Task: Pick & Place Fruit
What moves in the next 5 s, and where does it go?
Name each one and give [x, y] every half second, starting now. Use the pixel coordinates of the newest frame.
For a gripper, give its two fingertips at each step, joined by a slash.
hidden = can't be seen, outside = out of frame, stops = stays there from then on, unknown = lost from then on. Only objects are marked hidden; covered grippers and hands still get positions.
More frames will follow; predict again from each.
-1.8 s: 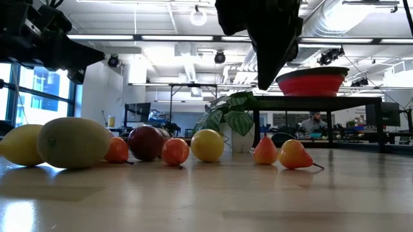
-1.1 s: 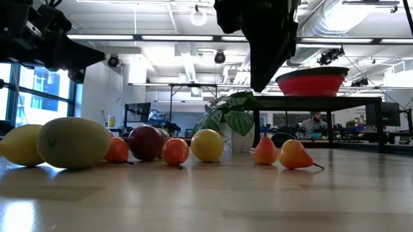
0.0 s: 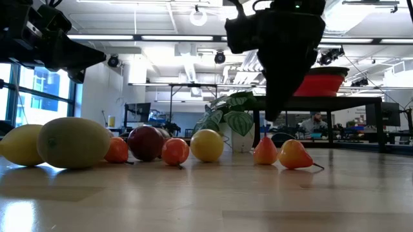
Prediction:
small red-orange pear: [265, 152] [265, 152] [265, 152] [265, 152] [265, 143] [252, 92] [247, 56] [254, 47] [264, 44] [274, 41] [280, 49]
robot's right gripper: [268, 121]/[270, 122] [265, 133]/[268, 133] [263, 132]/[265, 133] [264, 133]/[264, 133] [267, 127]/[267, 127] [255, 75]/[255, 75] [252, 37]/[252, 37] [259, 44]/[259, 44] [265, 41]/[265, 41] [280, 31]/[280, 31] [285, 42]/[285, 42]

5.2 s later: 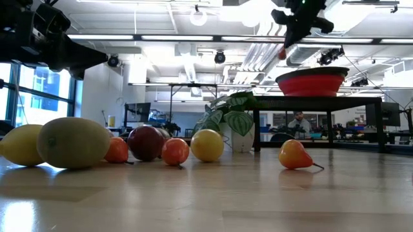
robot's right gripper: [286, 49]/[286, 49] [296, 75]/[296, 75] [301, 91]/[301, 91] [301, 94]/[301, 94] [301, 94]/[301, 94] [298, 92]/[304, 91] [297, 68]/[303, 68] [289, 36]/[294, 39] [283, 14]/[286, 19] [292, 5]/[295, 13] [297, 30]/[299, 38]

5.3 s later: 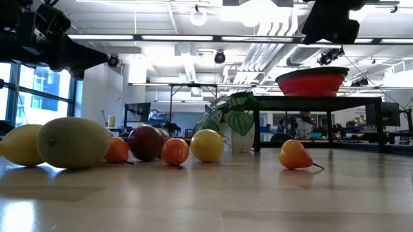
robot's right gripper: [304, 35]/[305, 43] [305, 33]/[306, 42] [288, 38]/[292, 46] [279, 56]/[283, 63] [278, 53]/[281, 59] stops

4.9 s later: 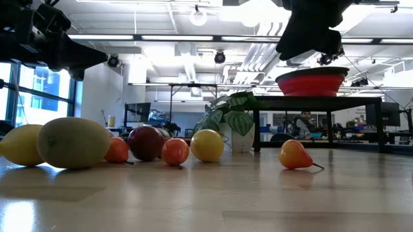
robot's right gripper: [278, 52]/[281, 59] [269, 35]/[270, 44] [276, 35]/[273, 54] [277, 52]/[273, 70] [276, 52]/[273, 71] [277, 52]/[273, 71] [277, 52]/[273, 71] [276, 50]/[273, 70] [294, 71]/[284, 88] [292, 114]/[283, 124] [301, 156]/[290, 156]

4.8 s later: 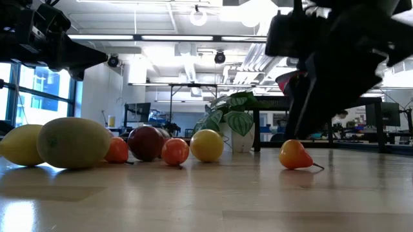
small yellow-orange pear: [295, 155] [295, 155] [295, 155] [295, 155] [295, 155] [295, 155] [296, 150] [295, 121] [284, 65] [274, 14] [270, 14]
robot's right gripper: [298, 141]/[287, 144] [297, 159]/[287, 158] [295, 159]/[288, 158] [294, 158]/[288, 157] [294, 158]/[288, 157] [293, 157]/[288, 157] [297, 158]/[291, 158] [293, 113]/[288, 117] [275, 40]/[274, 51] [271, 9]/[272, 20] [266, 12]/[270, 19]

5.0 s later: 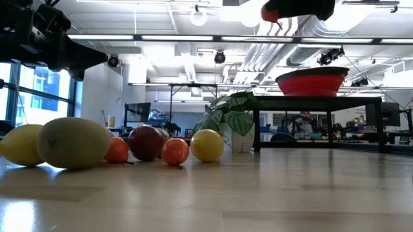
small yellow-orange pear: [270, 13] [261, 24] [267, 27] [274, 29] [284, 50] [294, 72] hidden hidden hidden hidden hidden
robot's right gripper: [266, 11]/[270, 18] [257, 24]/[264, 28] [270, 17]/[278, 19] [269, 28]/[277, 30] [281, 48]/[288, 50] [290, 72]/[298, 73] [292, 87]/[301, 88] [290, 85]/[302, 85] [287, 48]/[296, 51] [280, 41]/[285, 43] [268, 38]/[270, 39]

